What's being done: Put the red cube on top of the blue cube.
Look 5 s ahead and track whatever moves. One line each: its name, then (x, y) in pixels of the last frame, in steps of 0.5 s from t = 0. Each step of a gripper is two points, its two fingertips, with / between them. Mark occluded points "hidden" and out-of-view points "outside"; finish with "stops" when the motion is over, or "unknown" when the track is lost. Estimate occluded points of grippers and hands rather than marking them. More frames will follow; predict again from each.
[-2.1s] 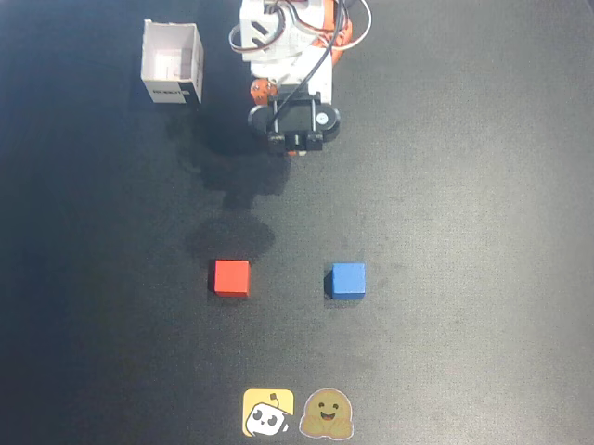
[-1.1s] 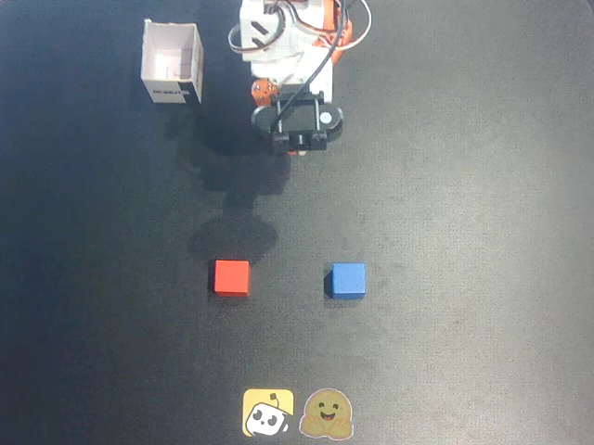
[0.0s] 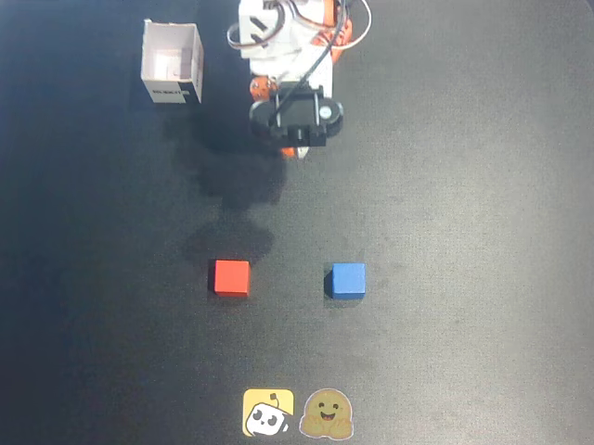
red cube: (232, 278) (232, 278) (232, 278) (232, 278) (232, 278) (232, 278) (232, 278) (232, 278) (234, 279) (241, 277) (276, 271)
gripper: (288, 163)/(288, 162) (257, 198)/(258, 196) (225, 238)/(226, 236) (219, 264)/(220, 261) (211, 281)/(218, 260) (233, 292)/(242, 258) (237, 294)/(247, 254) (238, 300)/(248, 261) (240, 296)/(246, 274) (237, 295)/(242, 272) (274, 293)/(278, 269)

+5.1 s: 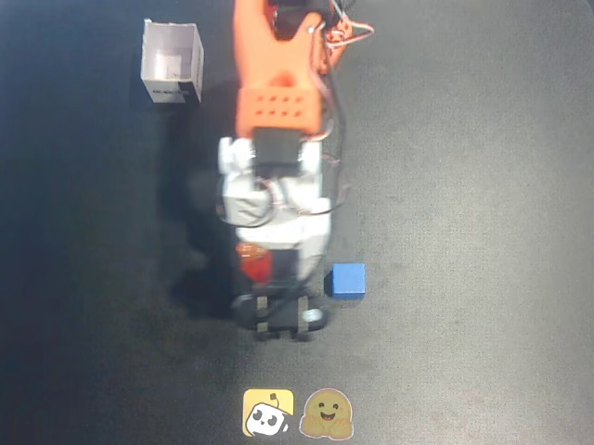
red cube: (281, 271) (331, 274) (344, 286) (344, 282) (349, 274) stops
gripper: (285, 293)/(287, 269) (342, 294)/(339, 272) (353, 309)/(350, 286) (351, 294)/(347, 272) (358, 290)/(353, 269) (363, 288)/(361, 266) (364, 288)/(362, 266) (363, 289)/(362, 267) (364, 292)/(362, 268) (364, 291)/(361, 255) (368, 290)/(365, 253)

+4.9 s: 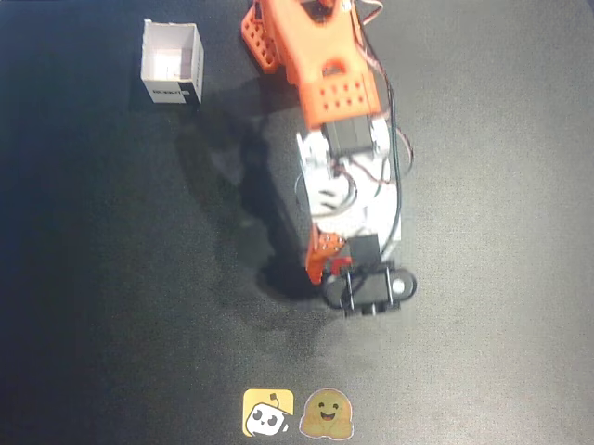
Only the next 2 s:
gripper: (367, 292)/(364, 254) (337, 247)/(337, 235) (296, 206)/(296, 206) (289, 177)/(289, 177) (286, 159)/(286, 159)

